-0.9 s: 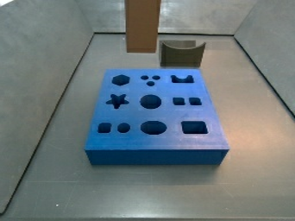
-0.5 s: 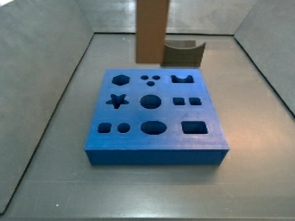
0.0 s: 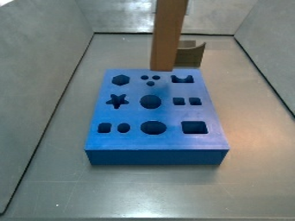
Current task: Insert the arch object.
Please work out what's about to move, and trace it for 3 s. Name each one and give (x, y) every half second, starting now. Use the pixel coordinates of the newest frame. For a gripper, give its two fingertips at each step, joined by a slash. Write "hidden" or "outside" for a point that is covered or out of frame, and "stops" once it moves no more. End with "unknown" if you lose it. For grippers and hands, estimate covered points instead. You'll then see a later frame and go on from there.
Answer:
brown arch block: (166, 28) (178, 36) (184, 40) (191, 44) (192, 49) (189, 57) (186, 64)
robot gripper: (154, 12)/(187, 15) (167, 21)/(199, 23) (174, 25)/(205, 27) (180, 29)/(211, 31) (181, 36)/(211, 37) (178, 44)/(207, 45) (175, 51)/(203, 53)

